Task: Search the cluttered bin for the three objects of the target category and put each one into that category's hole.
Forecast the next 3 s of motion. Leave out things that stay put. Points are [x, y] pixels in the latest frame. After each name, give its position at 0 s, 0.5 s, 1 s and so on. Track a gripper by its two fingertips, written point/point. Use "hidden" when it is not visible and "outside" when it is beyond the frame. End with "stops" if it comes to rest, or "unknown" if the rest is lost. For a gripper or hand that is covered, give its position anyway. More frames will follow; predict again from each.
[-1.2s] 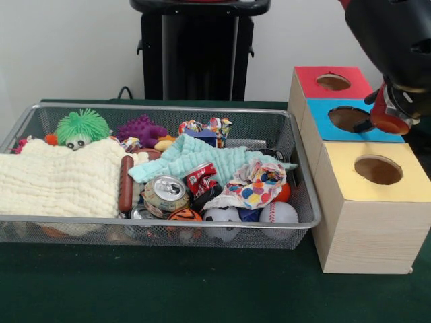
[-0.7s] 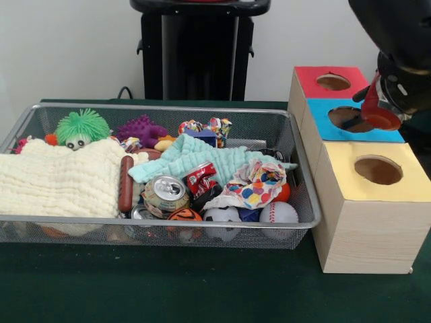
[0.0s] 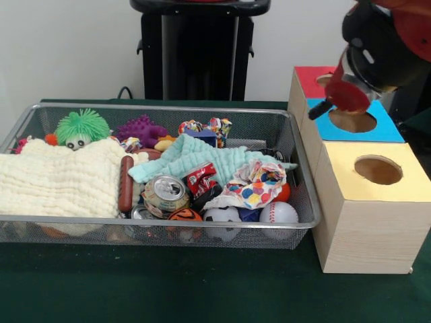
gripper: [324, 97]/[313, 116] [275, 122]/[261, 142] [202, 163]/[185, 183] [151, 208]/[138, 233] [122, 231]/[110, 259] [160, 229]/[148, 258] [268, 204]/[266, 235]

